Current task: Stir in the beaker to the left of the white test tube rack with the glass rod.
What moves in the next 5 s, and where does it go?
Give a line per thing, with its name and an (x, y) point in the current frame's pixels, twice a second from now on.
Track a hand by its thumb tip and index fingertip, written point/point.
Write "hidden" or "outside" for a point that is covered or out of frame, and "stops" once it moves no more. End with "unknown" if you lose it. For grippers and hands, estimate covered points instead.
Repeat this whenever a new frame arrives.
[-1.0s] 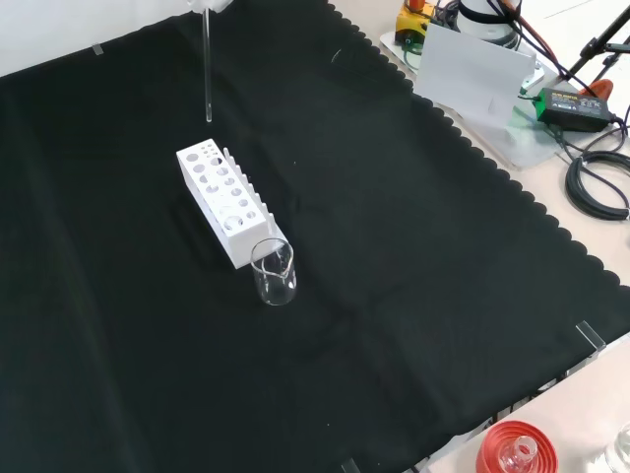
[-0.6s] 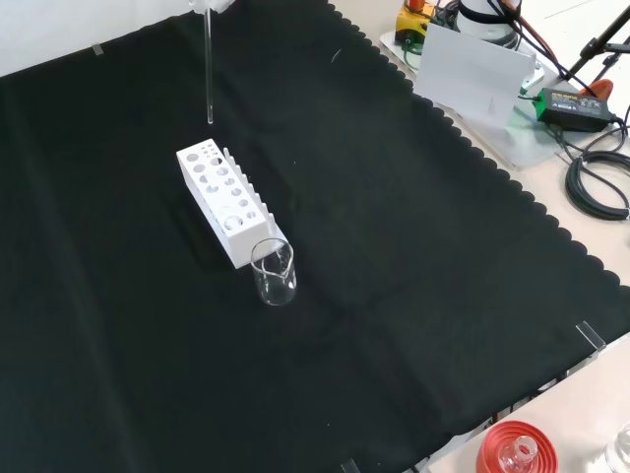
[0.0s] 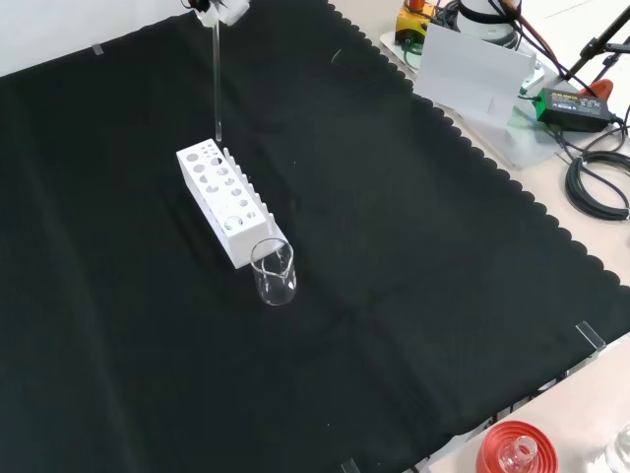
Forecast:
glass rod: (217, 74) (238, 101) (246, 112) (264, 136) (278, 159) (286, 180) (269, 188) (258, 202) (265, 227) (273, 238) (274, 242)
white five-fingered robot hand: (219, 18)/(209, 21) (241, 40)/(231, 44) (250, 50)/(240, 55) (268, 74)/(258, 79) (281, 100)/(272, 106) (287, 124)/(278, 130) (268, 137)/(259, 143) (255, 154)/(246, 160) (261, 184)/(253, 190) (270, 197)/(262, 203) (272, 201)/(264, 207)

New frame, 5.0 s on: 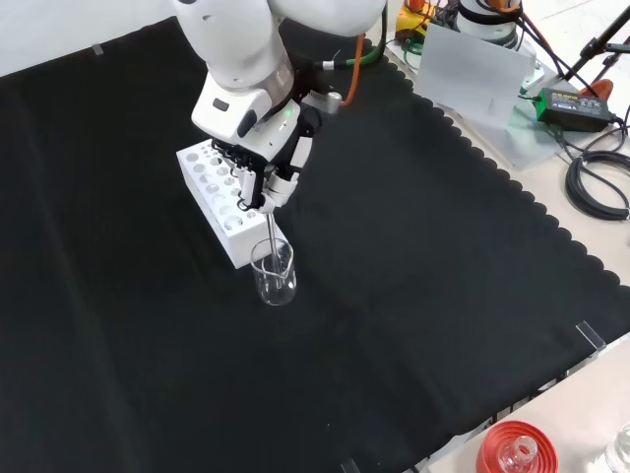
glass rod: (274, 242) (277, 239) (280, 235) (280, 232) (266, 235) (253, 238) (259, 232) (268, 230) (283, 240) (273, 246) (265, 235)
white five-fingered robot hand: (272, 201)/(264, 207) (275, 197)/(267, 203) (278, 193)/(270, 198) (278, 190)/(270, 196) (263, 192)/(254, 198) (248, 195)/(239, 201) (255, 189)/(247, 195) (266, 187)/(258, 193) (283, 199)/(275, 205) (271, 203)/(263, 209) (263, 192)/(254, 198)

